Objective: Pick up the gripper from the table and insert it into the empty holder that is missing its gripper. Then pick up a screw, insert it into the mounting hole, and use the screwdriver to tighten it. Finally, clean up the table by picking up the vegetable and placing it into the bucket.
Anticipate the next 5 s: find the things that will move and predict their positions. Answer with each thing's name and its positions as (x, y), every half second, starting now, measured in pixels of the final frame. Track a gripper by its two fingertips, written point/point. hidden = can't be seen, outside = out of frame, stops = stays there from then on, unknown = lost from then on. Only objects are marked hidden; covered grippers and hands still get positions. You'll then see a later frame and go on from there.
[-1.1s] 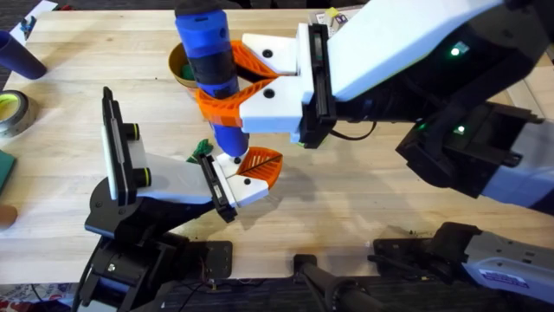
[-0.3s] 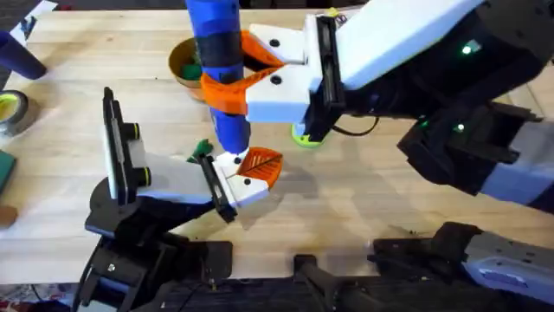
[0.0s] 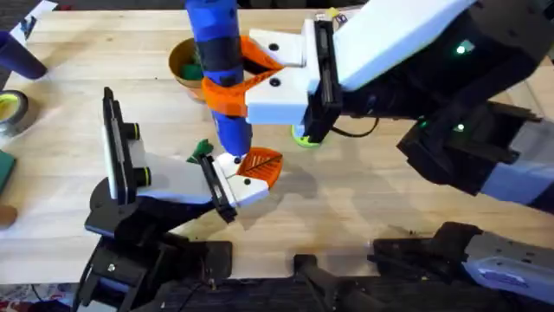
blue electric screwdriver: (222, 71) (222, 65) (222, 68) (222, 70) (222, 70) (222, 71) (220, 73) (219, 69) (223, 53) (248, 26) (321, 45)
robot's right gripper: (203, 74)/(203, 72) (201, 66)/(201, 65) (202, 70)/(202, 69) (203, 73)/(203, 72) (203, 73)/(203, 72) (203, 73)/(203, 72) (201, 74)/(201, 73) (200, 73)/(200, 72) (194, 53)/(194, 52) (228, 20)/(228, 19) (326, 26)/(326, 26)

